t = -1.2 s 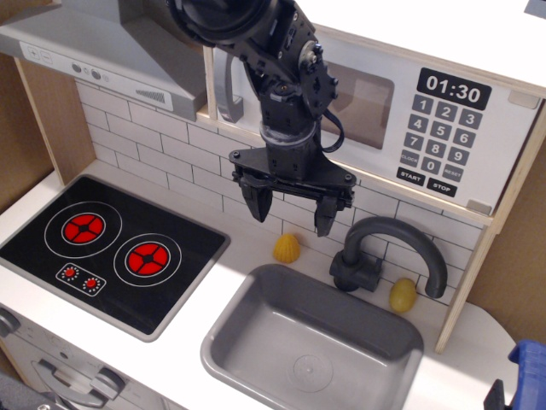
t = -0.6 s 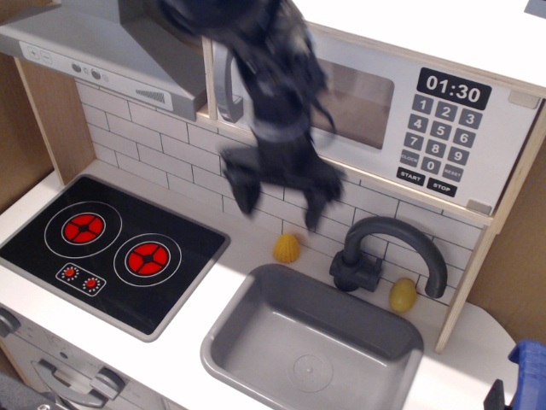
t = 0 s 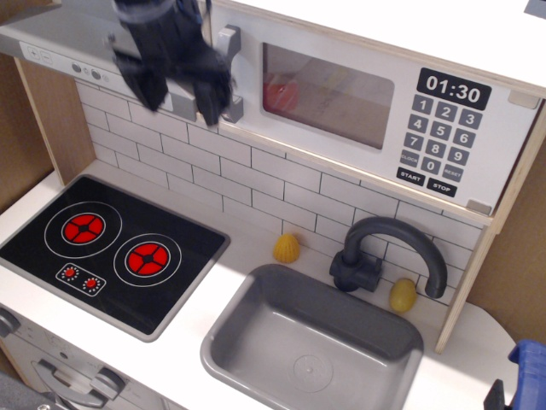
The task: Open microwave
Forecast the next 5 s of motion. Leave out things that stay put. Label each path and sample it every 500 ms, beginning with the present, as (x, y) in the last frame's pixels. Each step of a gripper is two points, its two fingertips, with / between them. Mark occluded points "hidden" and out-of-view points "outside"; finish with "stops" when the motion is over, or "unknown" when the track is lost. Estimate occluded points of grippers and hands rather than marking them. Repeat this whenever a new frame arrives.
white microwave door: (363, 111) (363, 111) (363, 111) (363, 111) (363, 112) (357, 118) (351, 125) (351, 125) (351, 125) (346, 132) (341, 169)
black two-finger gripper: (153, 110)/(212, 126) (158, 92)/(212, 103) (189, 86)/(243, 97) (200, 83)/(237, 91) (206, 84)/(232, 90) (182, 101)/(217, 109) (122, 121)/(178, 129) (83, 102)/(147, 99) (89, 70)/(152, 61) (151, 92)/(211, 91) (206, 146)/(271, 151)

